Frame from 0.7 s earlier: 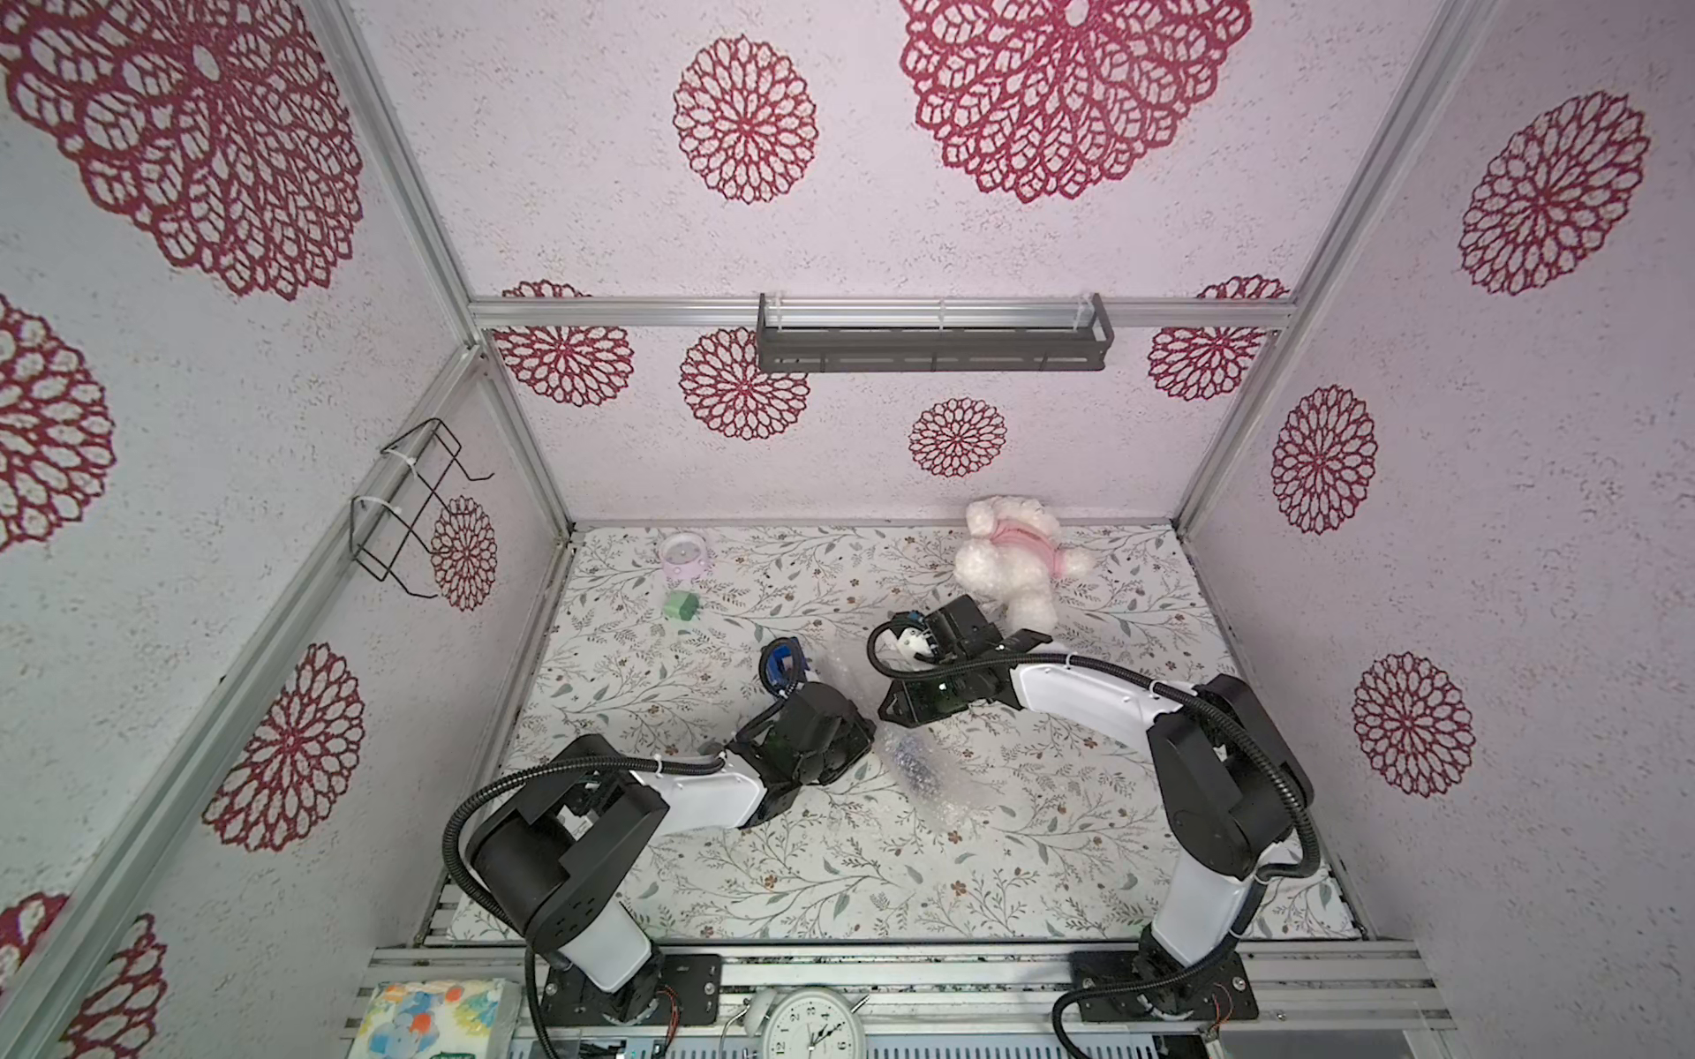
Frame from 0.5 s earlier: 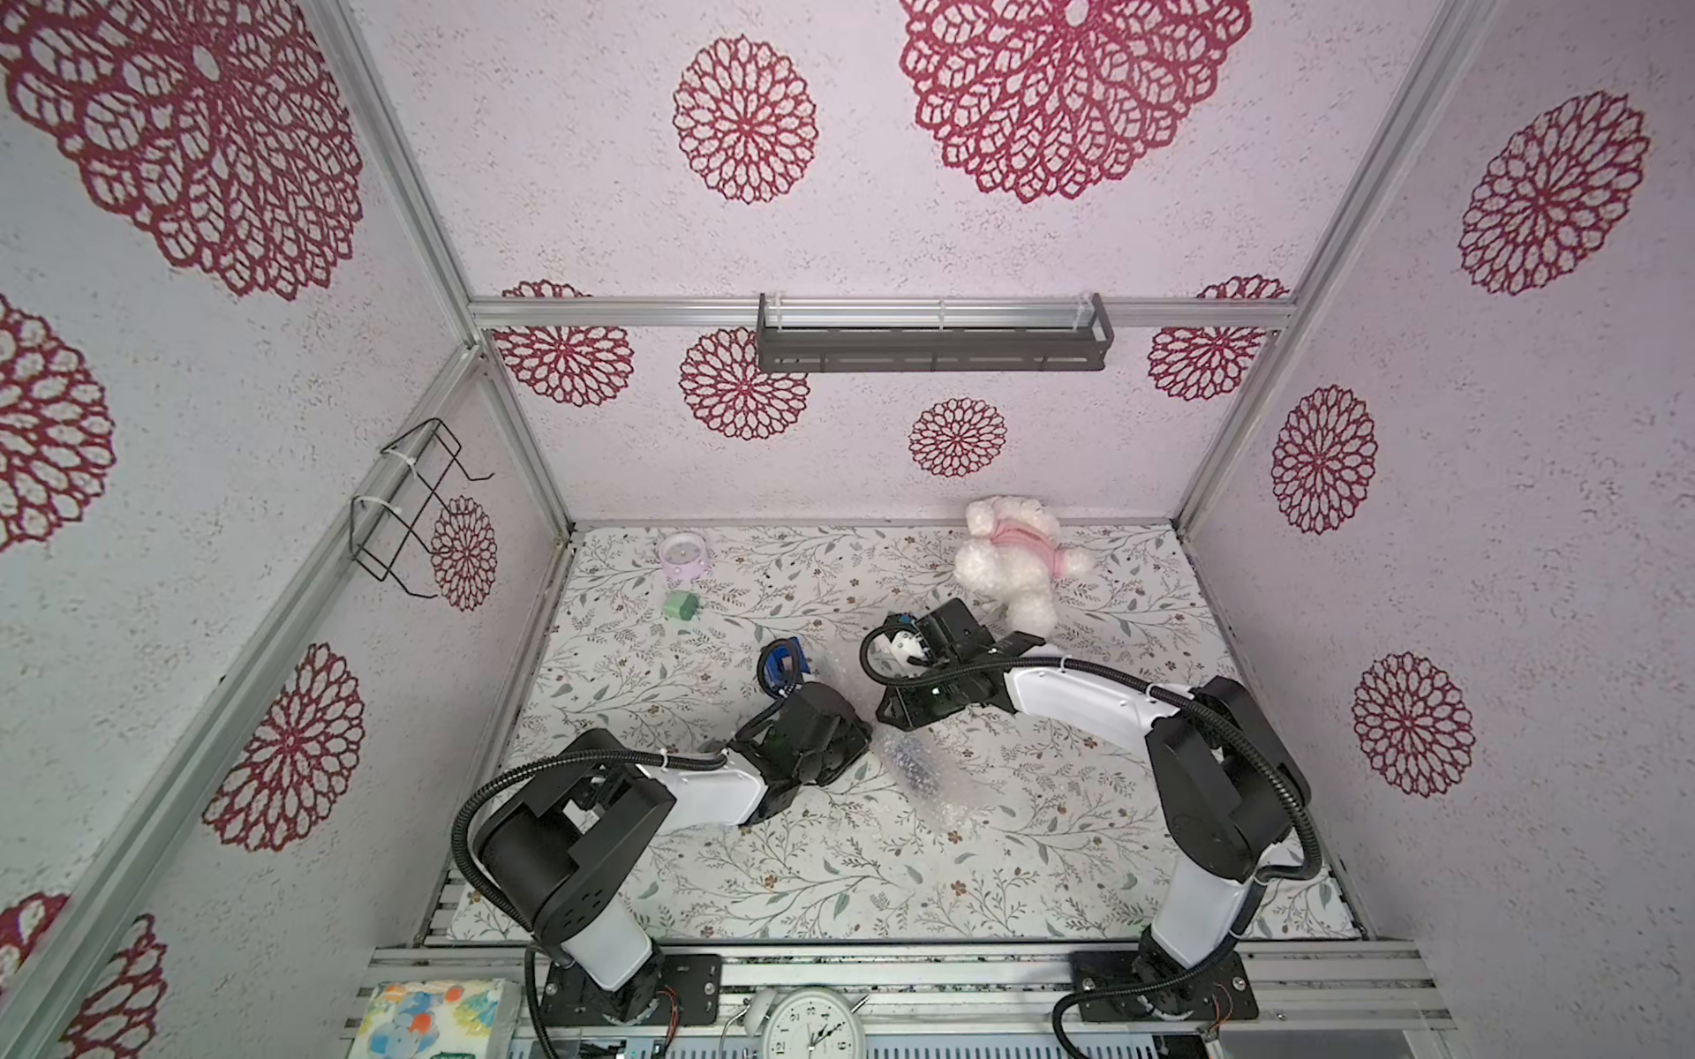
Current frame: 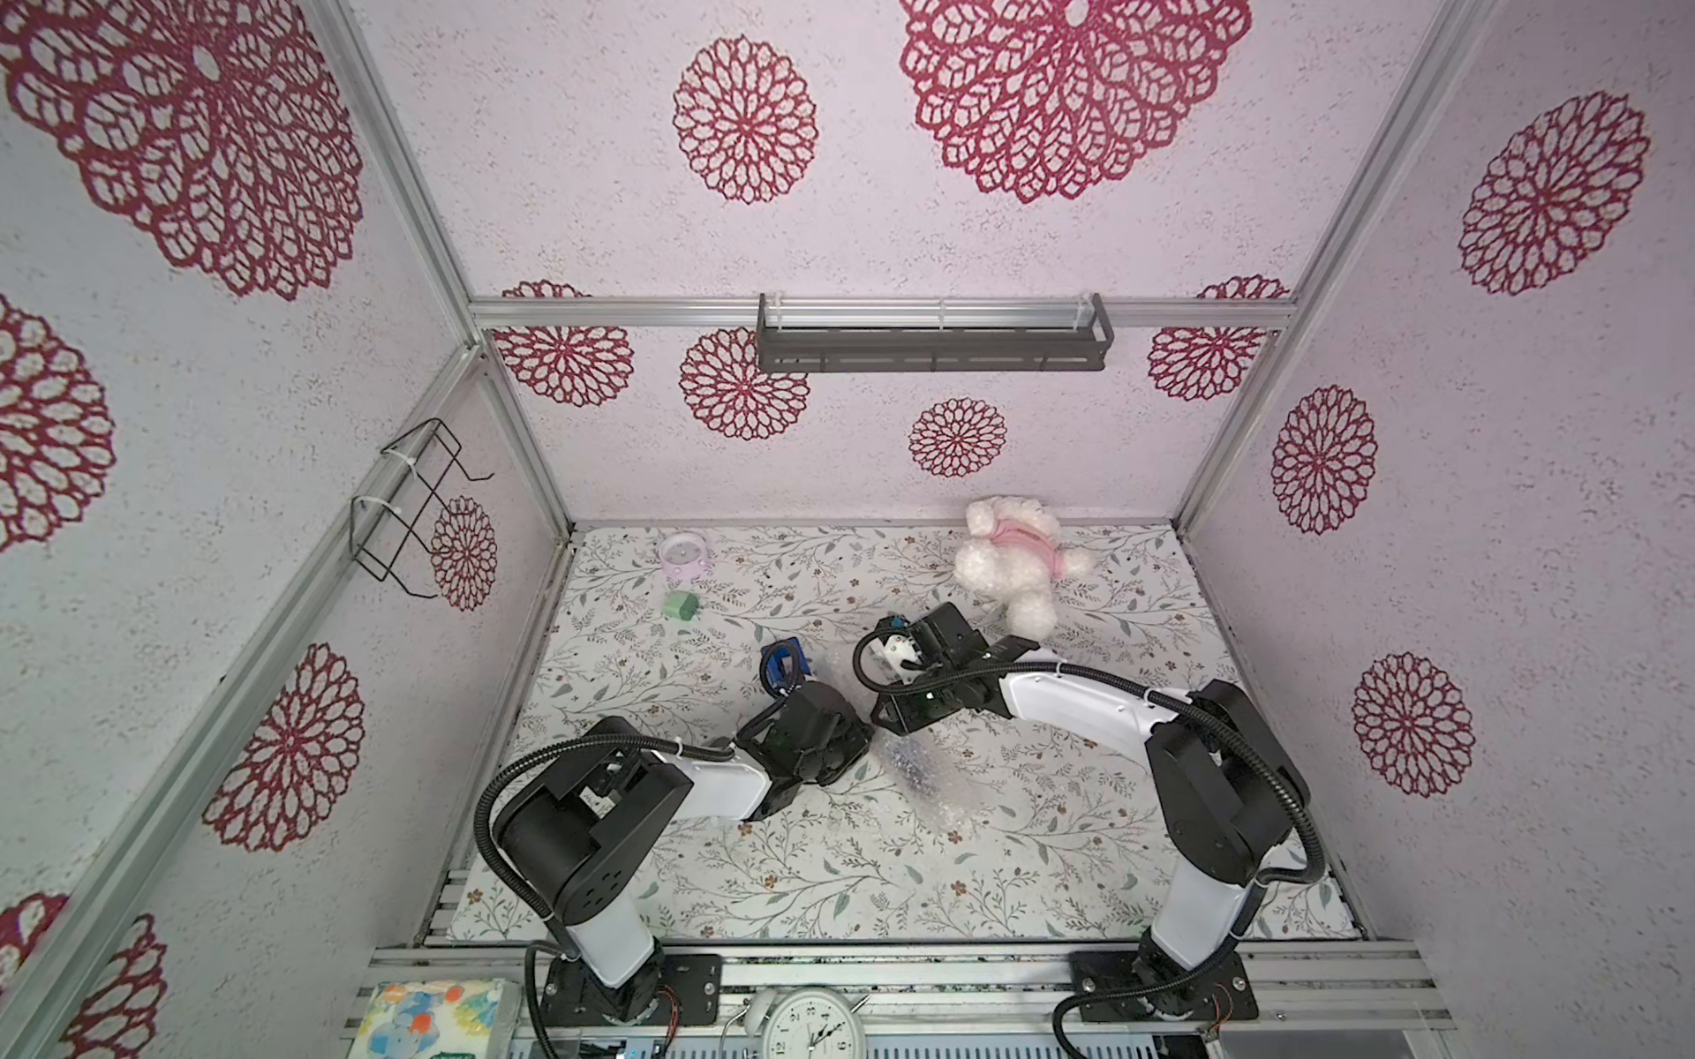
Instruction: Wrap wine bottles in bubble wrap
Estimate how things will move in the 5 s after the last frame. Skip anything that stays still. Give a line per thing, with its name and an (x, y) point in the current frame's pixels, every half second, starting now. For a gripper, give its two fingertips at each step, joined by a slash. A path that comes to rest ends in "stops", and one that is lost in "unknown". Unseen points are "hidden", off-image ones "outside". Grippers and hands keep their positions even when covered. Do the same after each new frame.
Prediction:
robot's left gripper: (867, 731)/(868, 730) (875, 725)/(878, 722) (865, 725)/(879, 713) (865, 710)/(866, 709) (892, 708)/(893, 707) (882, 711)/(885, 709) (883, 701)/(884, 701) (880, 719)/(882, 719) (894, 714)/(895, 714) (865, 648)/(876, 649) (649, 560)/(710, 560)
robot's right gripper: (875, 718)/(893, 710) (899, 688)/(926, 686) (906, 703)/(932, 704) (906, 706)/(931, 707) (914, 720)/(936, 723) (916, 709)/(940, 713) (923, 712)/(947, 716) (934, 739)/(958, 743) (937, 737)/(960, 742) (1001, 655)/(1045, 658) (1079, 634)/(1160, 636)

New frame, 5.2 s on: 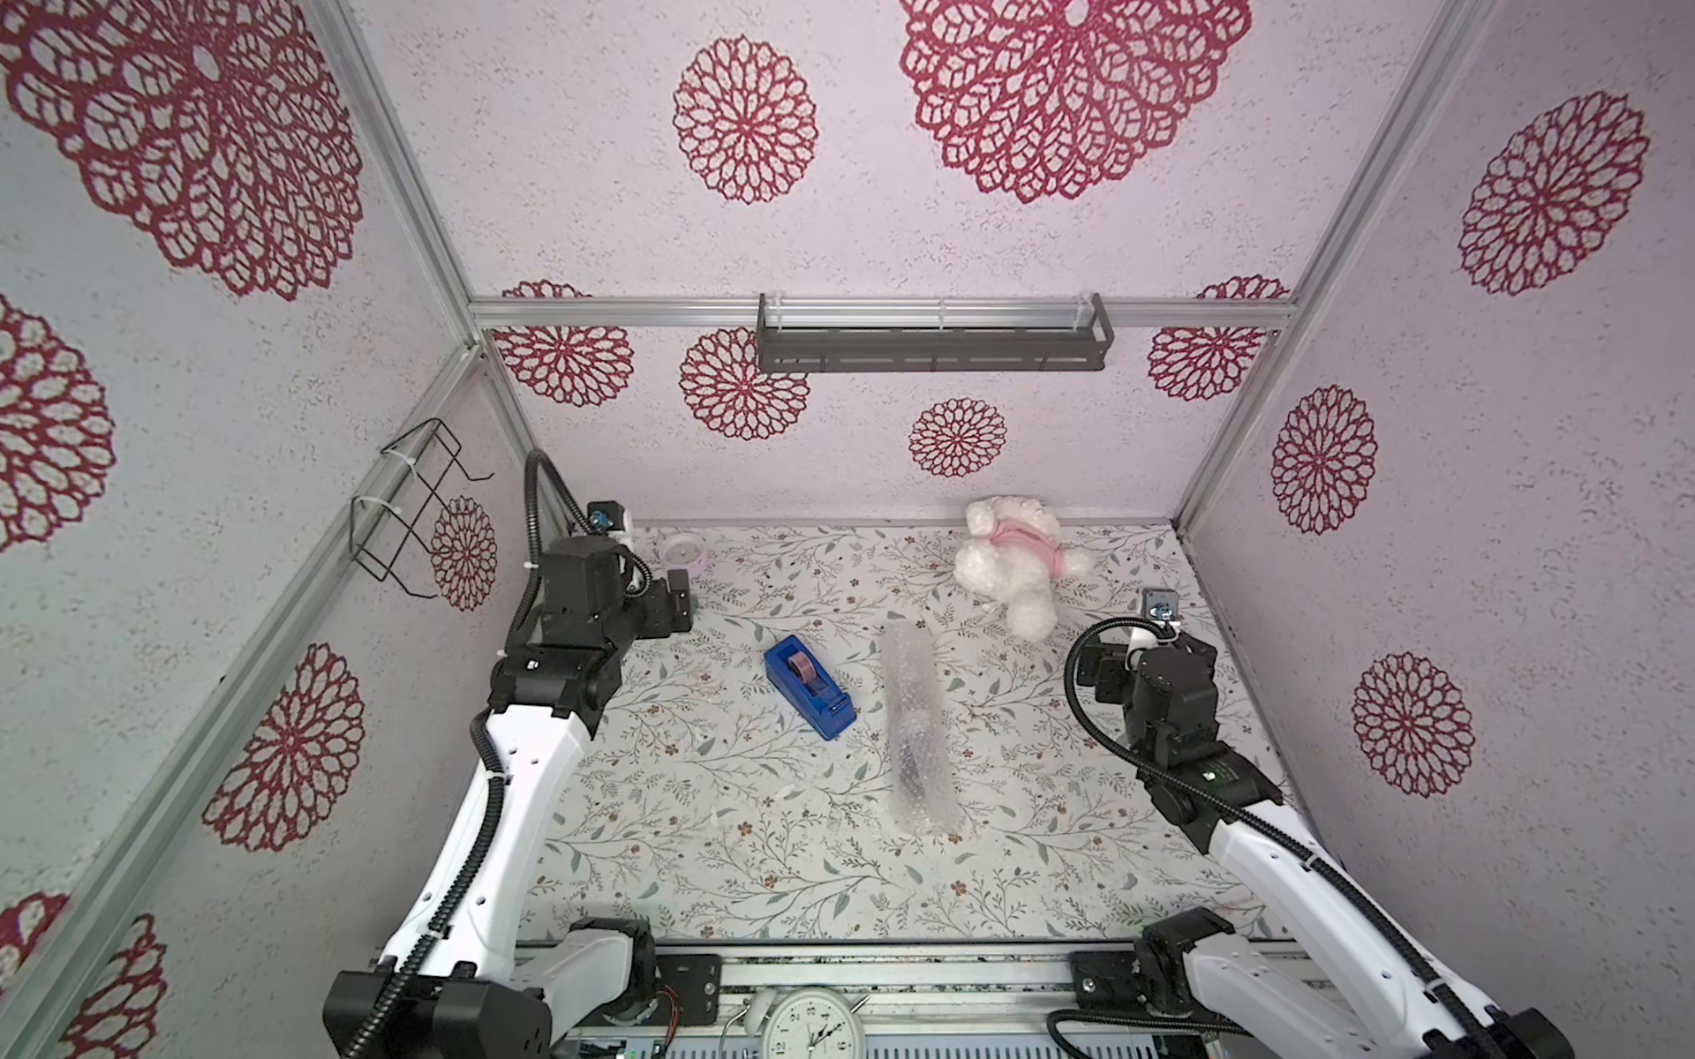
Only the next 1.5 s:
robot's left gripper: (603, 581)/(680, 577) (567, 671)/(634, 648) stops
robot's right gripper: (1095, 630)/(1177, 635) (1101, 683)/(1173, 692) (1103, 677)/(1173, 690) (1105, 668)/(1174, 681)

